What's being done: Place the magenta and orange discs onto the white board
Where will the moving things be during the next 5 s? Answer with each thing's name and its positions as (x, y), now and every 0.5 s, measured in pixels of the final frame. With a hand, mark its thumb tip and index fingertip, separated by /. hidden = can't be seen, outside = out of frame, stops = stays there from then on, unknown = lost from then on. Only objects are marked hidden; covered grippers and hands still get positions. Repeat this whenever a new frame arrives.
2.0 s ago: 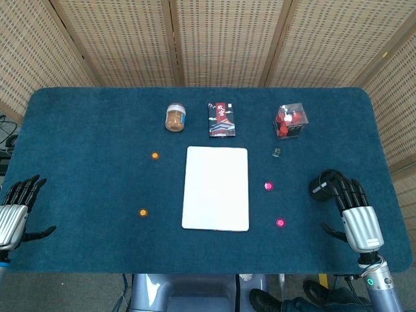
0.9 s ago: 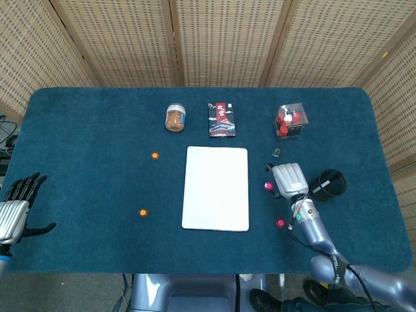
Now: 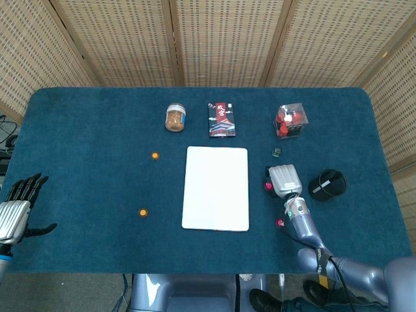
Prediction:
magenta disc: (268, 186) (268, 186) (268, 186) (270, 187) (256, 185) (226, 187) stops
right robot hand: (271, 192)/(267, 177) (270, 192)/(267, 180) (270, 191)/(268, 181) (271, 192)/(269, 182) (258, 191)/(255, 180) (228, 193)/(224, 181) (242, 201)/(236, 179) (276, 221)/(274, 203) (287, 230)/(284, 213) (280, 231)/(277, 215) (278, 230)/(274, 216)

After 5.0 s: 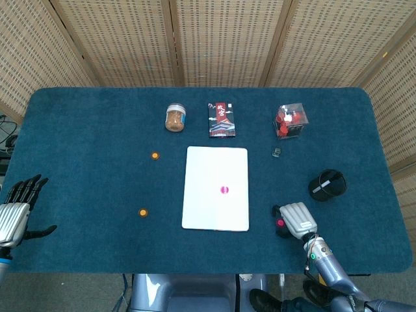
magenta disc: (280, 222) (280, 222) (280, 222) (280, 223) (272, 220) (250, 210) (223, 209) (217, 209) stops
left robot hand: (56, 226)/(47, 179) (57, 226)/(49, 179) (57, 227)/(49, 179) (58, 227)/(50, 179) (58, 227)/(50, 179) (57, 226)/(49, 179) (57, 226)/(49, 178) (56, 226)/(48, 178) (57, 226)/(49, 179) (67, 229)/(65, 182) (90, 224)/(104, 184)
right robot hand: (278, 230)/(274, 216) (279, 229)/(276, 217) (280, 228)/(278, 218) (281, 228)/(279, 219) (273, 225)/(271, 215) (250, 216)/(248, 205) (224, 214)/(221, 203) (224, 213)/(217, 192) (253, 205)/(247, 178) (323, 226)/(328, 182) (330, 225)/(339, 181)

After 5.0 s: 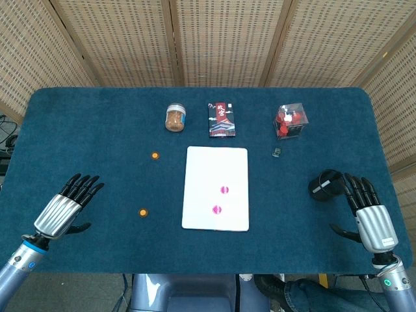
orange disc: (143, 213) (143, 213) (143, 213) (143, 213) (143, 213) (143, 212) (143, 212) (147, 209) (163, 205) (185, 207) (189, 206)
left robot hand: (90, 224)/(104, 184) (109, 218)/(125, 190) (122, 215)/(134, 199) (132, 216)/(139, 205) (139, 217)/(146, 207) (140, 217)/(146, 207) (140, 217)/(146, 207) (145, 213)/(150, 204) (160, 209)/(167, 200) (180, 211)/(190, 201) (179, 205)/(195, 189)

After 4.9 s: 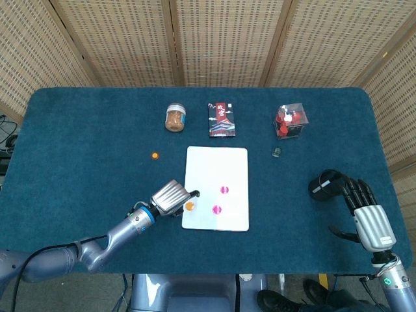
orange disc: (155, 155) hidden (155, 155) (155, 155) (155, 155) (155, 155) (155, 155) (155, 157) (161, 159) (177, 170) (185, 179)
left robot hand: (182, 211)/(198, 196) (169, 181)/(182, 163) (148, 150)/(155, 132) (151, 155)/(157, 142) (150, 159)/(155, 146) (150, 162)/(155, 150) (151, 162)/(155, 151) (152, 162)/(155, 152) (157, 163)/(161, 154) (173, 174)/(178, 166) (181, 183)/(186, 174)
right robot hand: (329, 227)/(341, 185) (328, 228)/(339, 185) (328, 226)/(340, 184) (330, 224)/(341, 181) (330, 224)/(341, 181) (330, 224)/(341, 181) (330, 224)/(341, 180) (330, 223)/(341, 180) (330, 223)/(341, 179) stops

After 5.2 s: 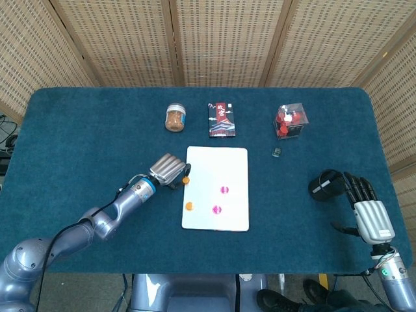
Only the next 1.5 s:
left robot hand: (181, 185)/(187, 175) (183, 189)/(189, 179) (185, 189)/(194, 178) (186, 185)/(199, 168)

